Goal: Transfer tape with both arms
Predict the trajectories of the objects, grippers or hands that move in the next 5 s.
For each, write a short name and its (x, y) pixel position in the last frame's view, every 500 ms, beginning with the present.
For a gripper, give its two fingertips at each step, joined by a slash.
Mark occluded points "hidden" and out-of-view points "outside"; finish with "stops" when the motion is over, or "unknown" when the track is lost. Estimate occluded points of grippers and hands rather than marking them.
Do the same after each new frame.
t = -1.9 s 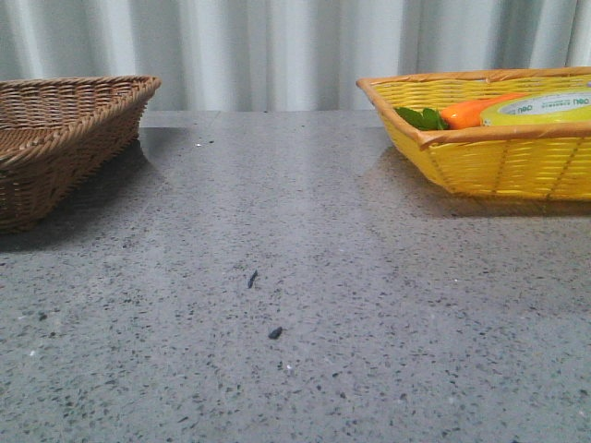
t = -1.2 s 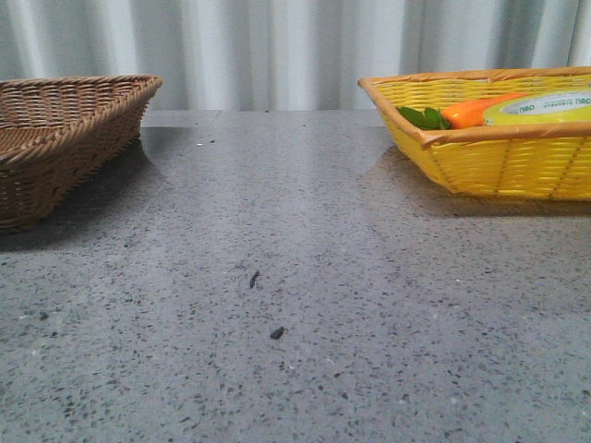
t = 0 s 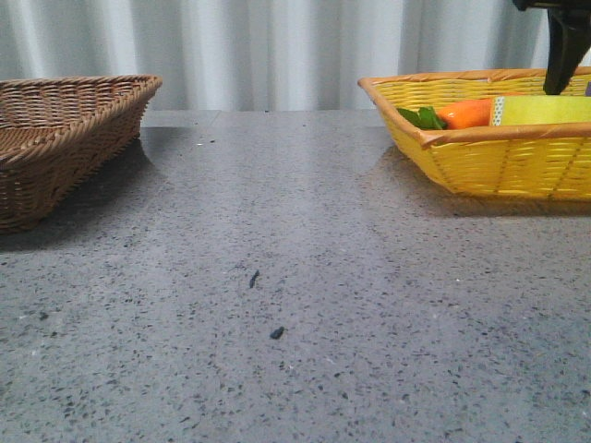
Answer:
yellow tape roll: (554, 122) (549, 120) (549, 120) (534, 0) hidden hidden (282, 163) stops
left gripper: outside outside outside outside outside outside outside outside outside (211, 111)/(272, 92) (220, 133)/(282, 121)
right gripper: (551, 94)/(589, 97) (570, 73)/(589, 78) (573, 118)/(589, 122) outside outside outside (274, 87)/(355, 91) outside outside outside outside

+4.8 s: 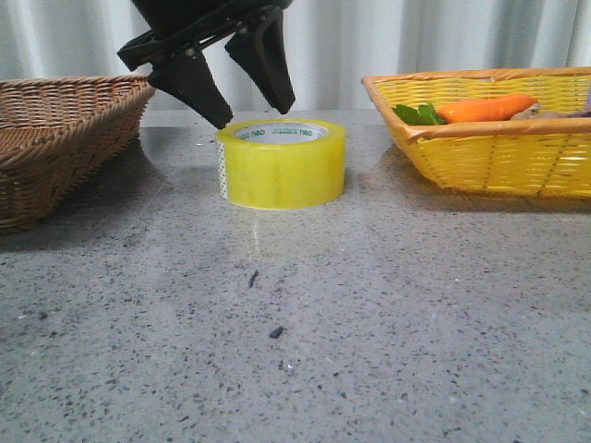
yellow tape roll: (282, 163) (282, 163) (286, 154) hidden hidden hidden (20, 130) stops
left gripper: (223, 126)/(285, 112) (214, 143)/(277, 135) (226, 139)/(260, 137) outside outside outside outside outside outside outside outside

